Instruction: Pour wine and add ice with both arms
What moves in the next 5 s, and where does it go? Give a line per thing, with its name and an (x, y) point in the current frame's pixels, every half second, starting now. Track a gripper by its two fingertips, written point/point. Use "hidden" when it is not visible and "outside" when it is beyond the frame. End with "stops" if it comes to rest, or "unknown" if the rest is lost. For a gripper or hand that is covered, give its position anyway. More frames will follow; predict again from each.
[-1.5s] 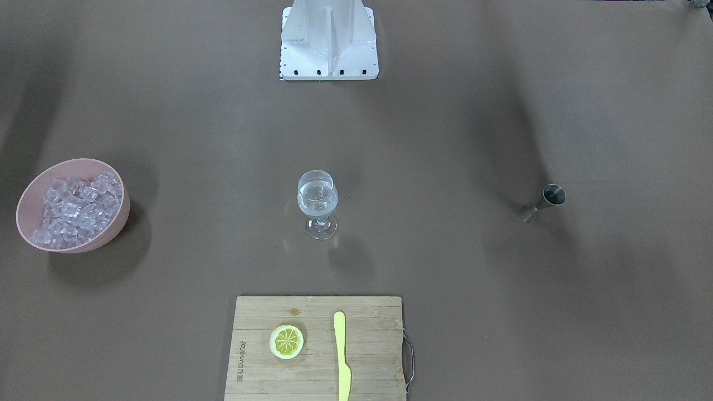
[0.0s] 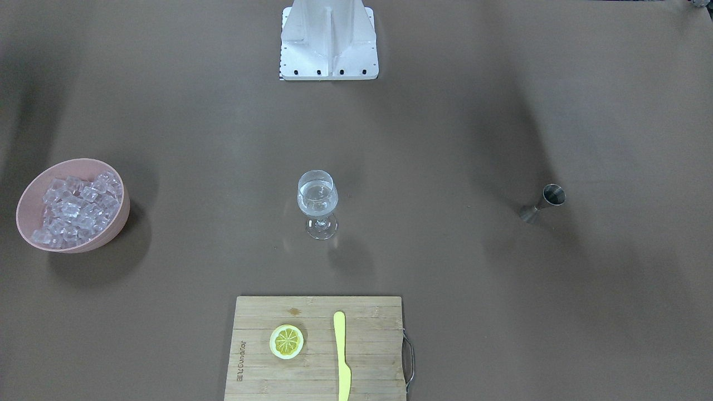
robot's left gripper: outside outside outside (712, 183)/(667, 166) (628, 181)/(583, 168) (585, 176)/(539, 171) (570, 173)/(530, 172) (565, 186)/(530, 184) (554, 201)/(519, 201) (549, 208)/(516, 208) (553, 209)/(519, 208)

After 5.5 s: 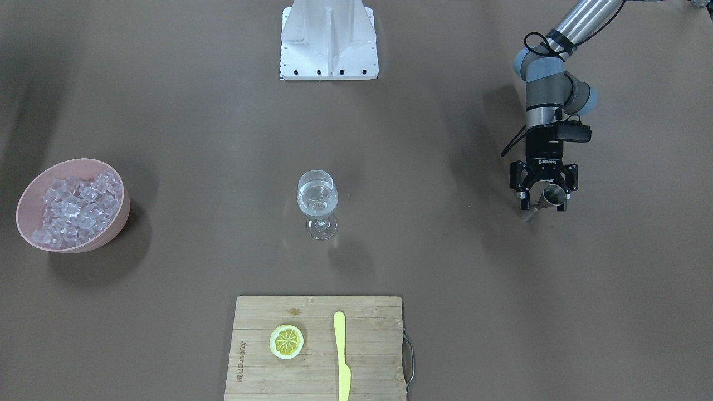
steel jigger: (541, 205) (541, 205) (541, 205) (541, 205) (542, 205) (542, 205) (519, 199) (471, 187) (415, 168) (374, 158) (350, 155)
robot's left gripper: (560, 212)/(526, 211) (565, 215)/(531, 214) (560, 218)/(529, 218) (554, 222)/(531, 221) (552, 223)/(535, 223) (548, 223)/(539, 223) (533, 218)/(524, 217) (470, 211)/(461, 208) (406, 186)/(399, 181) (365, 172)/(359, 166) (348, 179)/(342, 173)

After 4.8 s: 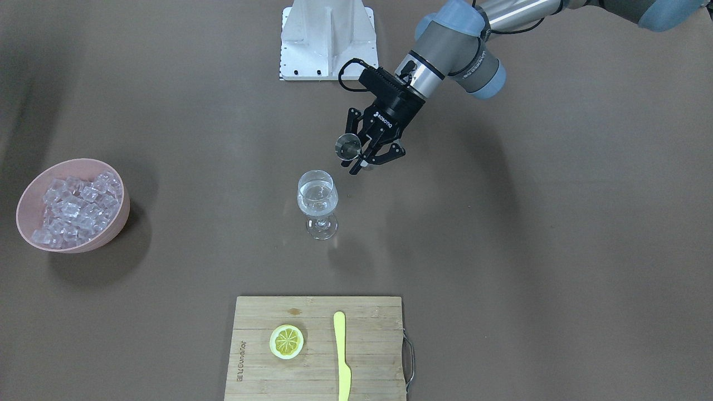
steel jigger: (351, 154) (348, 157) (346, 159) (344, 160) (345, 163) (345, 166) (348, 169) (352, 171) (357, 173) (361, 173) (364, 172)
robot's left gripper: (351, 174)/(345, 168) (345, 182)/(339, 176) (350, 178)/(343, 172) (349, 178)/(343, 172) (351, 181)/(344, 175) (349, 185)/(343, 180) (352, 189)/(346, 183) (356, 190)/(350, 184) (363, 193)/(358, 187) (365, 192)/(360, 187) (374, 193)/(369, 188)

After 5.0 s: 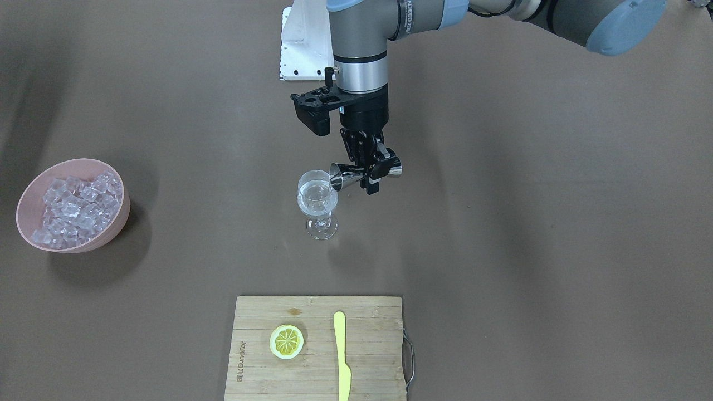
steel jigger: (364, 173) (359, 165) (354, 158) (353, 161) (351, 163) (351, 166) (382, 167) (431, 167) (499, 169) (538, 177) (545, 184)
robot's left gripper: (373, 193)/(368, 188) (372, 187)/(368, 183) (364, 180)/(360, 176) (361, 182)/(357, 178) (357, 180)/(354, 176) (359, 188)/(354, 183) (389, 188)/(383, 183) (423, 186)/(415, 180) (496, 189)/(488, 184) (533, 199)/(524, 197) (543, 205)/(535, 205)

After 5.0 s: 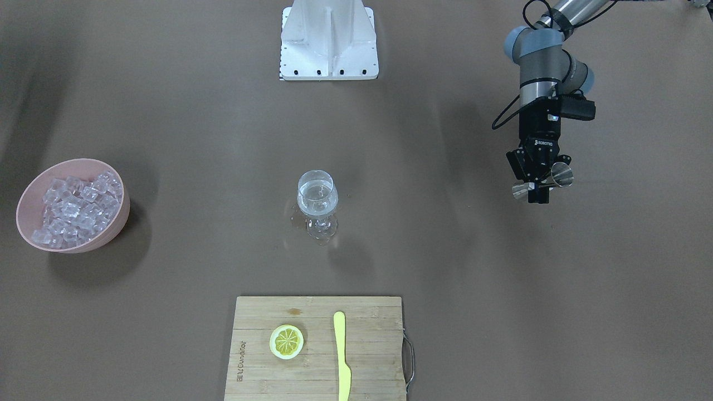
steel jigger: (544, 183) (567, 194) (591, 206) (598, 210) (599, 213) (596, 214) (588, 217) stops
robot's left gripper: (542, 204)/(534, 204) (555, 213)/(546, 215) (594, 223)/(586, 226) (608, 227)/(601, 231) (605, 228)/(599, 232) (604, 227)/(597, 231) (606, 220)/(586, 231) (608, 210)/(577, 225) (625, 186)/(587, 198) (612, 175)/(568, 181) (670, 160)/(622, 155)

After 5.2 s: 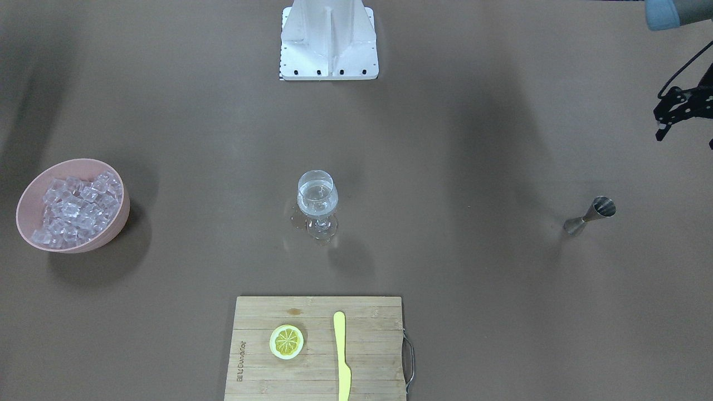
clear ice cube: (67, 208) (67, 208) (67, 208) (67, 208) (67, 208) (66, 209) (65, 209) (66, 208) (82, 198) (169, 174) (246, 158)
robot's left gripper: (708, 148)/(658, 140) outside outside stops
robot's right gripper: outside outside outside outside (64, 192)/(15, 189) (93, 212)/(49, 208) (85, 215)/(53, 212) (76, 215)/(59, 213) (91, 205)/(78, 204) (169, 183)/(156, 186) (258, 159)/(246, 162)

